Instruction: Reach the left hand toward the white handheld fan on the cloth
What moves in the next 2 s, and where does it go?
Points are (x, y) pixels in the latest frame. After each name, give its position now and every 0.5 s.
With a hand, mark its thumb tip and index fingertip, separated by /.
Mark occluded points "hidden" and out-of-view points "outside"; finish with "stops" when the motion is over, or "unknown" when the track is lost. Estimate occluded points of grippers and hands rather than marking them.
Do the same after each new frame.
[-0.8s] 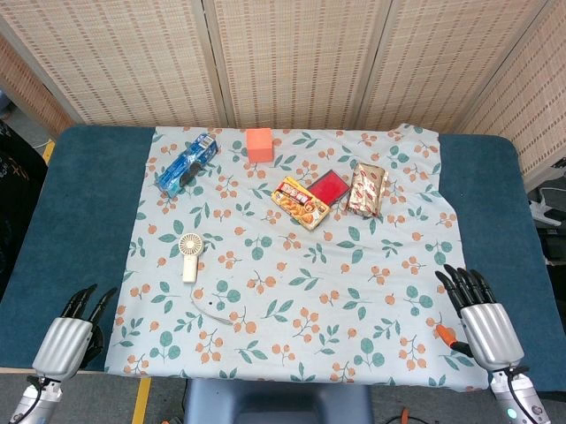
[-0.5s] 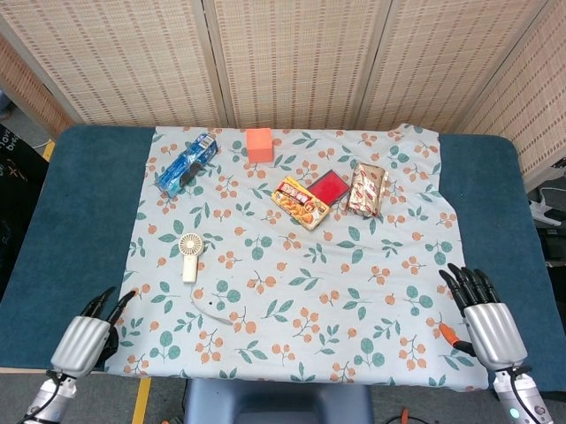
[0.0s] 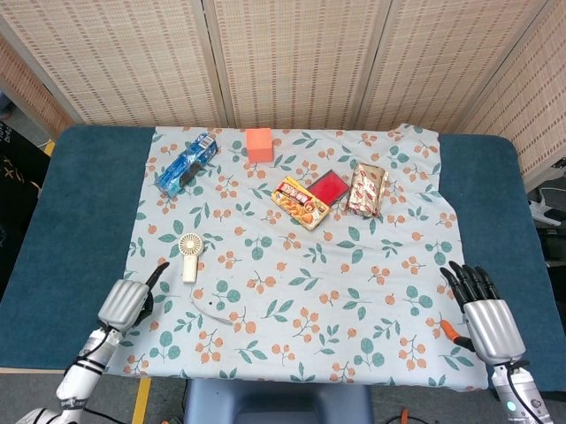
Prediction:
left robot hand: (148, 294)/(168, 263) (159, 286)/(180, 257) (168, 285)/(187, 257) stops

